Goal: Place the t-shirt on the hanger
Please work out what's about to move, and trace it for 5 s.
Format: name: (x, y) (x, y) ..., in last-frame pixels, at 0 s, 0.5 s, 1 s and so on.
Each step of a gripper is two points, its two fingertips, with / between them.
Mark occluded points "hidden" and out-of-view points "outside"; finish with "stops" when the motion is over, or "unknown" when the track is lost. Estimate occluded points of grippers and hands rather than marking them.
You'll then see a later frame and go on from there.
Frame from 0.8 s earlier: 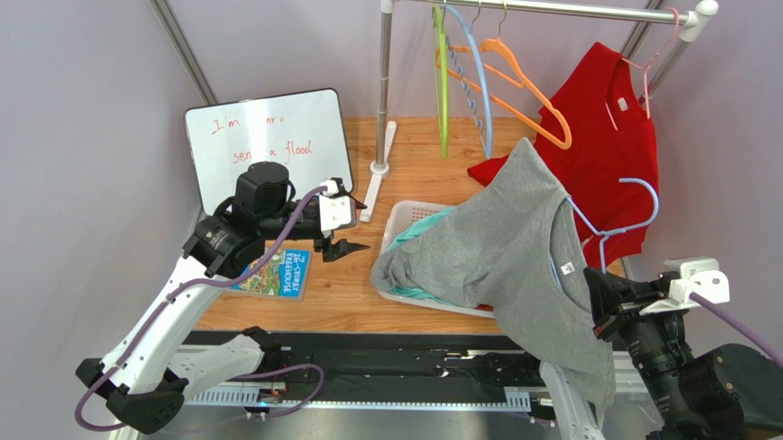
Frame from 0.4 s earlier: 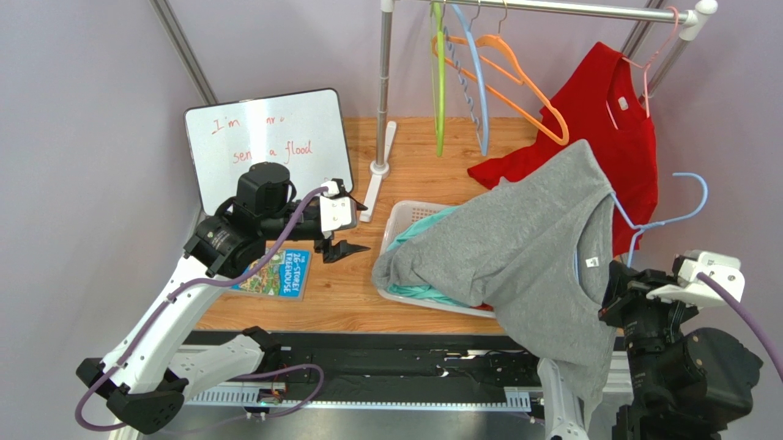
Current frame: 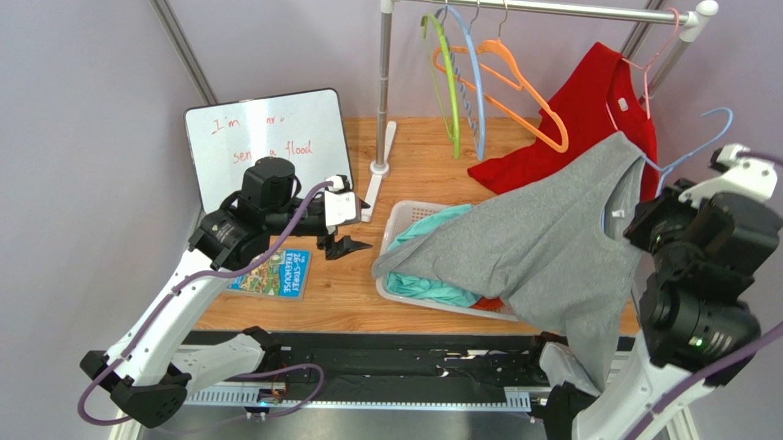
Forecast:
grey t-shirt: (548, 251) (605, 190) (661, 181) (616, 211) (598, 199) (593, 164) (586, 162) (581, 166) (578, 166) (585, 156) (585, 152)
thin light blue hanger: (648, 202) (733, 129) (765, 89) (664, 119) (625, 103) (621, 72) (614, 72) (609, 78) stops
robot's left gripper: (370, 208)/(373, 245) (373, 209)/(375, 245) (375, 209)/(377, 246) (378, 210)/(379, 247) (379, 213)/(380, 249) (380, 214)/(380, 250) (380, 216)/(380, 252) (379, 222)/(380, 257) (376, 230)/(377, 265) stops
robot's right gripper: (647, 207)/(647, 208) (734, 142)/(735, 142) outside (664, 141)/(665, 141) (628, 129)/(629, 129) (633, 78)/(633, 78) (619, 85)/(619, 85) (603, 111)/(648, 109) (561, 222)/(587, 208) (552, 268)/(565, 251) (542, 294)/(552, 281)

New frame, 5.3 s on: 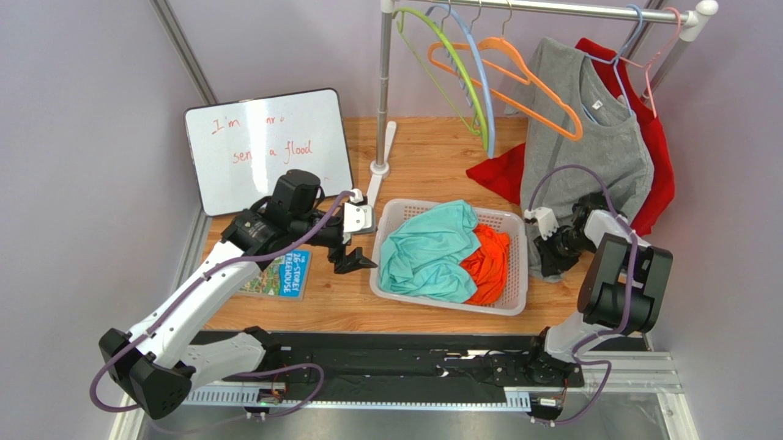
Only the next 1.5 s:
grey t-shirt: (585, 149) (584, 132) (582, 135) (576, 143)
robot's left gripper: (377, 232)/(378, 265) (379, 227)/(381, 260) (365, 221)/(373, 249) (335, 215)/(352, 232)
robot's right gripper: (544, 274)/(547, 272) (536, 197)/(537, 197) (509, 182)/(531, 178) (523, 230)/(551, 226)

